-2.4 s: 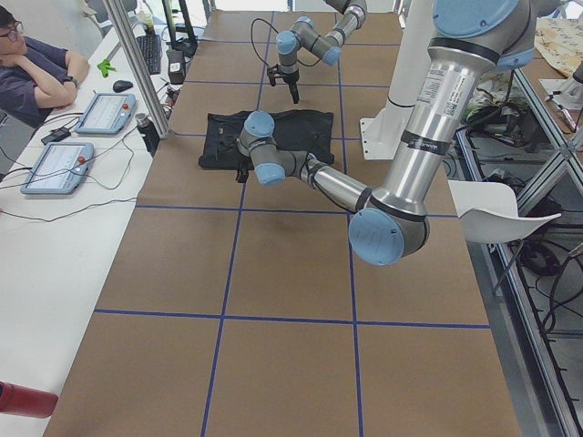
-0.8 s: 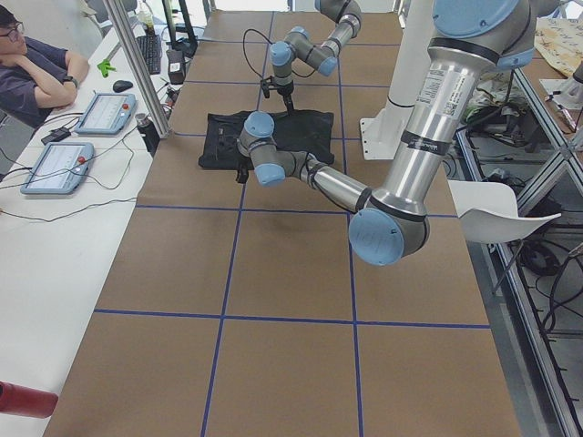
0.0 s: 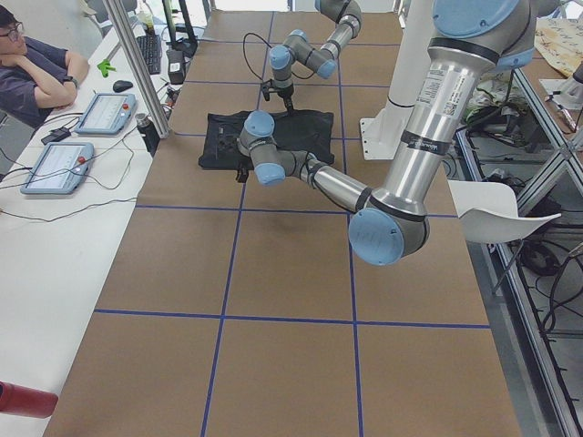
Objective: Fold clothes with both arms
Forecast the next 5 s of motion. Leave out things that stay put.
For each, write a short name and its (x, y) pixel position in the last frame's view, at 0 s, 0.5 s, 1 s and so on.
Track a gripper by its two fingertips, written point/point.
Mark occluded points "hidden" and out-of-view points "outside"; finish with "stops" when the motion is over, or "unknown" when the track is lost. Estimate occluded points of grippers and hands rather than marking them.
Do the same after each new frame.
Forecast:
robot's right gripper: (293, 115)/(288, 101) (289, 112)/(285, 98) (286, 102)/(282, 89) (283, 98)/(279, 86) (281, 108)/(276, 95) (277, 117)/(272, 104) (277, 118)/(272, 105) (275, 115)/(270, 101) (273, 107)/(269, 94) (267, 98)/(264, 86) (267, 106)/(264, 93)

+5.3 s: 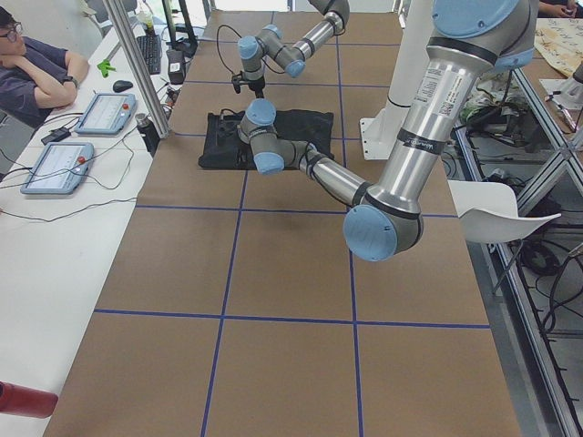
robot's left gripper: (238, 164)/(238, 142) (237, 157)/(238, 134) (237, 155)/(238, 132) (237, 155)/(238, 132) (237, 153)/(239, 130) (241, 148)/(242, 125) (243, 146)/(244, 123) (276, 145)/(273, 123) (311, 152)/(305, 132) (329, 160)/(322, 140) (333, 165)/(326, 146)
robot's right gripper: (266, 111)/(263, 98) (263, 116)/(260, 103) (258, 118)/(254, 105) (252, 119)/(248, 106) (250, 116)/(246, 104) (246, 110)/(242, 97) (245, 104)/(242, 94) (253, 88)/(252, 80) (268, 75)/(270, 69) stops

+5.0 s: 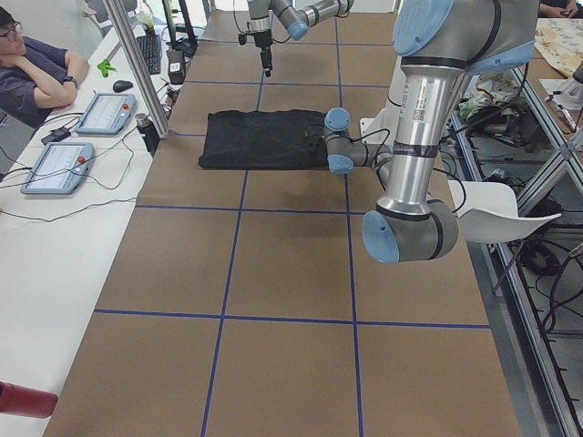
robot's left gripper: (333, 164)/(326, 146) (336, 165)/(329, 147) (337, 164)/(331, 147) (336, 166)/(330, 150) (335, 164)/(331, 153) (332, 156)/(332, 155) (333, 147)/(332, 146) stops
robot's right gripper: (271, 75)/(272, 69) (270, 75)/(272, 69) (270, 75)/(272, 69) (270, 75)/(272, 69) (270, 75)/(272, 69) (272, 75)/(274, 69) (290, 85)/(292, 78) (304, 101)/(308, 93) (315, 112)/(318, 101) (323, 117)/(325, 105) (326, 119)/(328, 106)

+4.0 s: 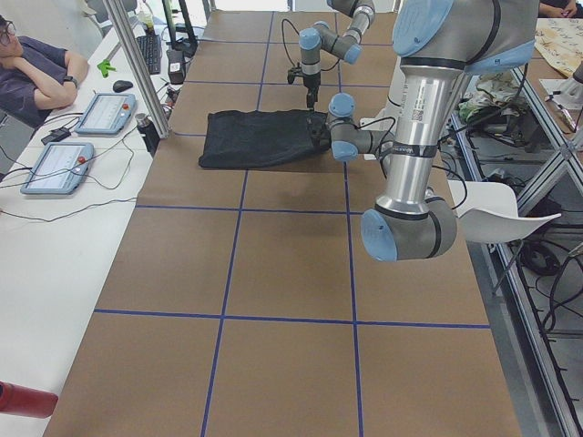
robot's right gripper: (316, 112)/(319, 101) (323, 117)/(325, 105) (326, 119)/(328, 106) (326, 118)/(327, 107) (325, 117)/(327, 107) (326, 118)/(328, 107) (327, 119)/(328, 108) (328, 119)/(329, 109) (328, 120)/(330, 110) stops

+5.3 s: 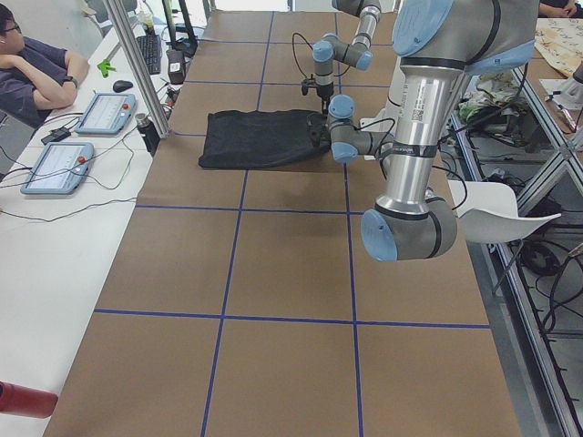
black garment: (266, 138) (266, 138) (270, 137) (280, 136) (283, 135) (284, 135) (280, 134) (276, 134) (273, 133) (270, 133) (268, 134)
robot's left gripper: (332, 147)/(332, 146) (332, 145)/(332, 145) (335, 141)/(335, 140) (344, 142)/(344, 141) (360, 134)/(359, 133) (349, 119)/(349, 118) (321, 118)/(321, 118) (289, 127)/(289, 126) (270, 133)/(270, 133) (261, 138)/(261, 137) (256, 137)/(256, 137)
robot's right gripper: (329, 118)/(329, 116) (328, 116)/(328, 116) (339, 107)/(339, 107) (352, 98)/(352, 98) (352, 93)/(352, 93) (336, 84)/(336, 84) (315, 80)/(315, 80) (289, 79)/(289, 78) (271, 82)/(271, 82) (264, 86)/(264, 86) (259, 90)/(260, 90)

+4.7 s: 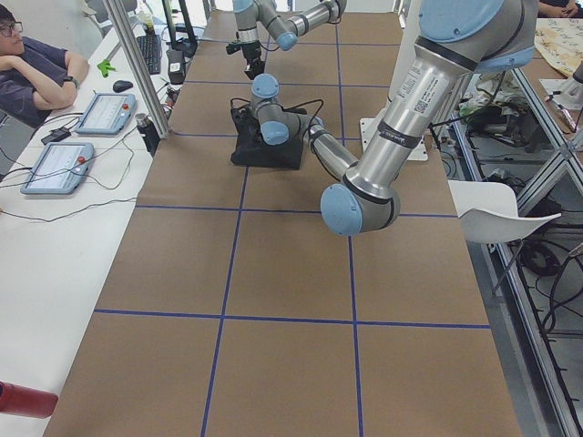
robot's left gripper: (259, 137)/(259, 136) (254, 139)/(254, 139) (246, 151)/(246, 150) (245, 150)/(244, 149) (243, 143)/(243, 142) (238, 150)/(233, 137) (232, 152)/(224, 133) (228, 155)/(221, 135) stops
robot's right gripper: (261, 87)/(262, 87) (260, 93)/(260, 93) (258, 100)/(258, 99) (256, 99)/(256, 99) (255, 99)/(255, 98) (248, 97)/(254, 92) (249, 102)/(258, 94) (257, 115)/(260, 106) (264, 121)/(262, 114) (267, 123)/(264, 117) (271, 128)/(269, 123)

